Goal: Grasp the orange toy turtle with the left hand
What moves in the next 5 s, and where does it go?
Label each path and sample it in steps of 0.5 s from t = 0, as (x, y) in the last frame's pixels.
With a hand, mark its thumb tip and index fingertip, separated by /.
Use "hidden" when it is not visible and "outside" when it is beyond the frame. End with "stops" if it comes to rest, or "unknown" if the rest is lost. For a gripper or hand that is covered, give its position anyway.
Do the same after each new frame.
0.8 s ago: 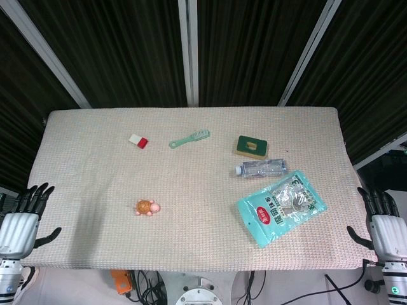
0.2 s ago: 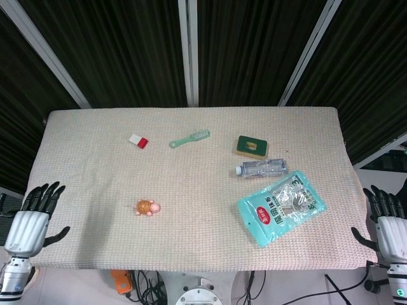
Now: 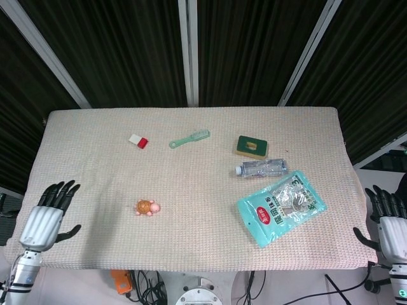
left hand: (80, 226)/(79, 185) (116, 218)/(120, 191) (137, 213)/(143, 195) (142, 212)/(146, 199) (146, 213)/(147, 205) (144, 215)/(148, 201) (142, 216)/(147, 201) (142, 214)/(143, 204) (142, 213)/(144, 202) (142, 213)/(141, 204) (141, 211)/(137, 207)
right hand: (354, 228)/(366, 188) (362, 226)/(375, 187) (366, 225)/(380, 186) stops

